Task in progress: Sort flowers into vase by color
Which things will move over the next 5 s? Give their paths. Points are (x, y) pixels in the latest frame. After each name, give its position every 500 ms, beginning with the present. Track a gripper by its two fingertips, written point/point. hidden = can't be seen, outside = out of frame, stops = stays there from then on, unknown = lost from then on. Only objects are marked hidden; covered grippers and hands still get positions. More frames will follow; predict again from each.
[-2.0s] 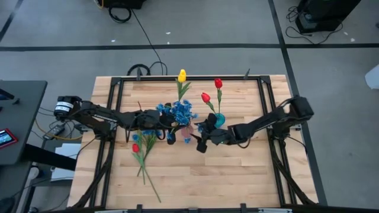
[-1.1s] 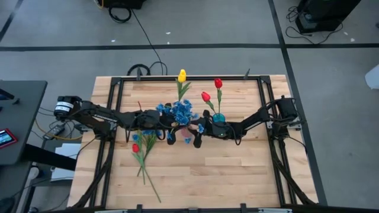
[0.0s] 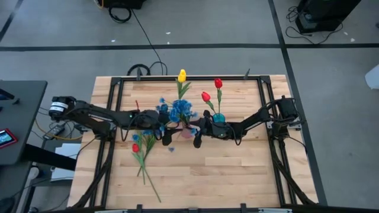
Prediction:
robot's left gripper: (182, 121)/(183, 129) (176, 118)/(177, 126) (173, 117)/(175, 125) (181, 115)/(184, 121) (182, 117)/(184, 120) (184, 118)/(185, 119) (185, 122)/(185, 123) (185, 127)/(185, 129) (184, 124)/(186, 132) (177, 127)/(179, 136) (165, 136)/(167, 144)
robot's right gripper: (186, 127)/(187, 123) (185, 128)/(187, 124) (185, 128)/(187, 124) (185, 128)/(187, 124) (185, 128)/(187, 124) (185, 128)/(187, 124) (185, 129)/(186, 125) (185, 129)/(186, 125) (185, 131)/(187, 124) (185, 132)/(188, 124) (191, 133)/(194, 123)

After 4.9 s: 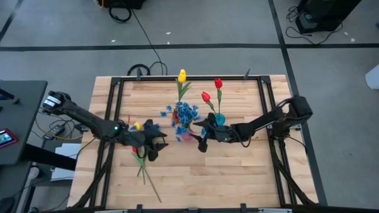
blue flower bunch: (147, 143) (147, 143) (147, 143) (148, 143) (150, 142) (155, 136) (158, 129) (152, 110) (149, 103) (153, 129) (156, 155)
red tulip: (145, 170) (145, 170) (145, 170) (146, 170) (146, 169) (147, 163) (147, 157) (142, 141) (140, 136) (140, 138) (141, 140)
robot's left gripper: (167, 135)/(169, 143) (150, 150)/(154, 155) (144, 154)/(148, 158) (145, 152)/(149, 156) (147, 153)/(150, 158) (151, 151)/(151, 151) (153, 142)/(153, 143) (148, 122)/(149, 123) (153, 109)/(154, 109) (167, 137)/(167, 138) (171, 156)/(171, 157)
robot's right gripper: (189, 133)/(193, 123) (200, 150)/(201, 139) (203, 154)/(204, 142) (202, 154)/(203, 142) (202, 154)/(203, 142) (202, 154)/(203, 143) (204, 153)/(205, 141) (203, 153)/(204, 141) (203, 151)/(204, 139) (203, 150)/(204, 138) (201, 143)/(203, 133)

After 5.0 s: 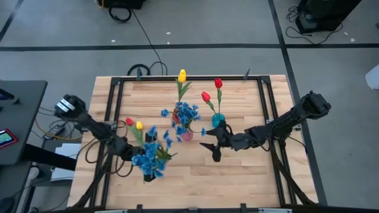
blue flower bunch: (185, 120) (185, 120) (184, 119) (183, 120) (182, 123) (182, 127) (182, 129) stops
blue flower bunch: (156, 155) (169, 154) (172, 154) (171, 155) (171, 153) (169, 150) (172, 145) (176, 138) (179, 131) stops
pink glass vase: (187, 134) (187, 134) (186, 133) (185, 134) (184, 137) (185, 141) stops
robot's left gripper: (171, 156)/(171, 157) (182, 151)/(182, 152) (183, 149)/(183, 149) (182, 150)/(182, 150) (180, 146)/(180, 146) (181, 145)/(181, 145) (182, 142)/(182, 143) (183, 139)/(183, 139) (184, 135)/(184, 135) (184, 137)/(184, 137) (184, 140)/(184, 140)
robot's right gripper: (201, 143)/(203, 133) (197, 144)/(200, 134) (189, 141)/(193, 130) (183, 137)/(189, 125) (182, 137)/(186, 129) (182, 146)/(186, 137) stops

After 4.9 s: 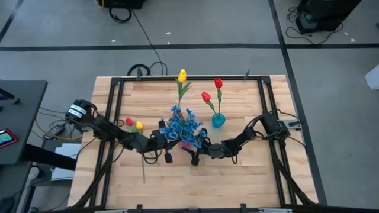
robot's left gripper: (184, 139)/(184, 139) (184, 143)/(184, 143) (184, 143)/(185, 144) (182, 141)/(183, 150) (182, 138)/(183, 148) (183, 137)/(184, 146) (184, 137)/(185, 146) (184, 141)/(184, 150) (185, 142)/(185, 151) (184, 142)/(184, 152) (178, 143)/(177, 153)
robot's right gripper: (183, 148)/(186, 139) (183, 148)/(186, 139) (183, 148)/(186, 139) (182, 148)/(186, 137) (182, 147)/(187, 136) (183, 146)/(188, 136) (184, 148)/(190, 135) (186, 146)/(192, 133) (181, 147)/(185, 134) (182, 145)/(184, 139) (183, 144)/(184, 138)

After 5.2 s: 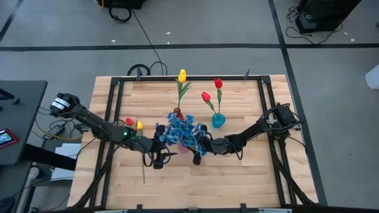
red tulip: (141, 140) (141, 140) (141, 140) (141, 140) (141, 140) (141, 140) (140, 140) (141, 137) (142, 122) (143, 99) (159, 88)
yellow tulip: (142, 150) (142, 150) (142, 150) (142, 150) (142, 150) (141, 150) (141, 149) (140, 147) (139, 142) stops
robot's left gripper: (177, 144)/(177, 154) (166, 163)/(162, 172) (152, 167)/(152, 174) (149, 154)/(154, 155) (142, 148)/(149, 148) (145, 148)/(151, 147) (144, 147)/(150, 146) (144, 142)/(145, 142) (144, 136)/(144, 136) (141, 110)/(142, 110) (154, 100)/(155, 100)
robot's right gripper: (183, 144)/(185, 138) (187, 145)/(190, 133) (209, 146)/(213, 133) (218, 155)/(219, 143) (223, 162)/(222, 149) (225, 166)/(223, 152) (226, 168)/(223, 155) (225, 167)/(223, 154) (224, 166)/(222, 153) (222, 147)/(223, 134) (230, 139)/(230, 125)

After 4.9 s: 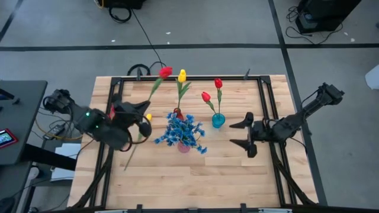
red tulip: (154, 91) (179, 78) (198, 75) (203, 74) (206, 76) (207, 76) (219, 73) (232, 78) (243, 87) (235, 106) (235, 109)
robot's left gripper: (150, 101)/(150, 102) (173, 87)/(174, 88) (195, 81)/(195, 81) (199, 80)/(199, 81) (200, 83)/(200, 83) (200, 82)/(200, 83) (185, 81)/(186, 86) (191, 138)/(191, 143) (199, 185)/(198, 190) (206, 197)/(206, 202) (206, 197)/(205, 201)
robot's right gripper: (230, 140)/(229, 127) (233, 126)/(233, 112) (218, 104)/(219, 89) (198, 92)/(199, 77) (195, 86)/(195, 76) (195, 79)/(195, 78) (206, 76)/(206, 75) (217, 77)/(218, 76) (232, 93)/(232, 92) (225, 114)/(225, 113) (224, 111)/(225, 110)

